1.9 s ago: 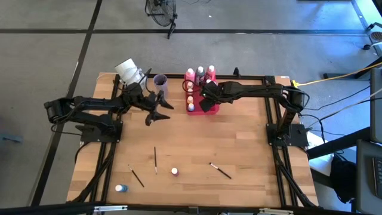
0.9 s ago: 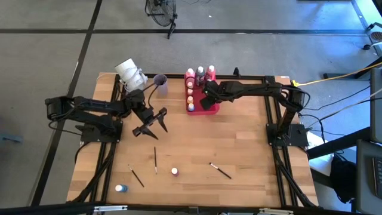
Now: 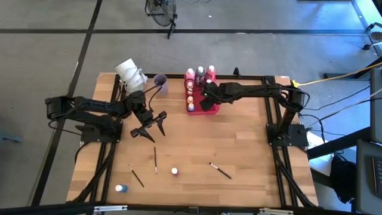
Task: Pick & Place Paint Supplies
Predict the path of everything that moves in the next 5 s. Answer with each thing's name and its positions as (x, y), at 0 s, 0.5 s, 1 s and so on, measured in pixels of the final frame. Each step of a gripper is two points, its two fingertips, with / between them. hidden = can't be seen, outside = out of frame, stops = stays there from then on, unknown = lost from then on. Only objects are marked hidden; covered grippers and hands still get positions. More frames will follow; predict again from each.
robot's left gripper: (165, 136)/(155, 142) (168, 135)/(160, 142) (169, 138)/(161, 146) (166, 141)/(159, 150) (156, 162)/(148, 169) (158, 169)/(149, 174) (158, 173)/(149, 176) (158, 174)/(148, 176) (156, 175)/(149, 177) (156, 176)/(151, 177) (157, 176)/(152, 177)
robot's right gripper: (208, 101)/(216, 96) (212, 101)/(220, 94) (213, 111)/(222, 102) (211, 137)/(220, 128) (205, 157)/(213, 146) (195, 172)/(202, 161) (191, 179)/(196, 167) stops

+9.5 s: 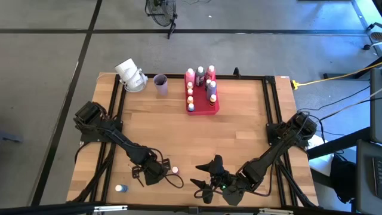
thin black paintbrush: hidden hidden hidden (155, 132) (165, 106) (155, 79) (157, 77) (159, 77) (161, 79) stops
robot's left gripper: (155, 172)/(155, 172) (155, 172)/(155, 172) (157, 160)/(157, 160) (162, 146)/(162, 146) (170, 103)/(170, 103) (153, 71)/(153, 71) (155, 67)/(156, 67) (159, 67)/(159, 67) (161, 69)/(162, 70) (163, 69)/(166, 73) (168, 81)/(168, 89)
robot's right gripper: (190, 179)/(196, 167) (190, 179)/(196, 167) (190, 180)/(195, 166) (190, 177)/(194, 162) (190, 166)/(195, 152) (191, 156)/(197, 143) (192, 146)/(198, 135) stops

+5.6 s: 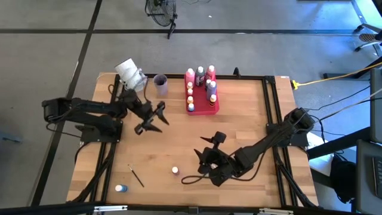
robot's left gripper: (169, 124)/(162, 131) (169, 142)/(165, 149) (169, 150)/(165, 159) (171, 157)/(168, 168) (174, 162)/(170, 174) (179, 164)/(175, 175) (179, 164)/(175, 175) (179, 163)/(175, 175) (179, 163)/(175, 174) (178, 165)/(176, 172) (178, 166)/(176, 171)
robot's right gripper: (195, 149)/(201, 137) (198, 163)/(203, 150) (195, 165)/(200, 151) (195, 171)/(198, 157) (195, 175)/(198, 161) (196, 179)/(198, 164) stops

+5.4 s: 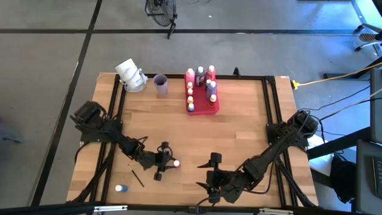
small magenta paint bottle with white cap: (177, 164) (182, 162) (185, 162) (187, 162) (190, 163) (190, 163) (191, 163) (192, 162) (195, 162) (198, 154) (200, 135)
robot's left gripper: (178, 162)/(177, 167) (182, 159)/(182, 164) (186, 157)/(186, 162) (188, 158)/(188, 164) (191, 159)/(191, 165) (192, 159)/(191, 165) (192, 159)/(191, 165) (191, 159)/(191, 165) (192, 158)/(191, 165) (189, 148)/(189, 159) (181, 148)/(180, 157)
robot's right gripper: (196, 182)/(198, 167) (192, 179)/(194, 164) (192, 179)/(193, 165) (189, 173)/(191, 158) (188, 170)/(190, 155) (187, 167)/(189, 154) (188, 165)/(189, 158) (188, 165)/(188, 159) (188, 165)/(189, 160) (200, 154)/(202, 149) (199, 130)/(202, 125)

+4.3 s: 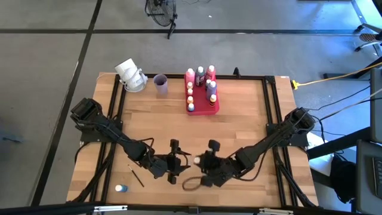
small magenta paint bottle with white cap: (198, 161) (199, 143) (200, 124) (202, 105) (208, 114) (212, 109) (214, 106) (216, 104) (217, 105) (214, 106) (213, 106)
robot's left gripper: (192, 155)/(191, 166) (184, 150)/(184, 160) (177, 147)/(176, 154) (170, 129)/(169, 136) (153, 102)/(155, 108) (159, 112)/(160, 119) stops
robot's right gripper: (194, 163)/(195, 157) (202, 140)/(205, 136) (188, 118)/(189, 113) (196, 107)/(198, 101) (203, 114)/(206, 109) (209, 109)/(212, 106) (212, 102)/(216, 99) (212, 103)/(216, 100) (214, 103)/(217, 101) (211, 105)/(214, 103) (209, 105)/(213, 103)

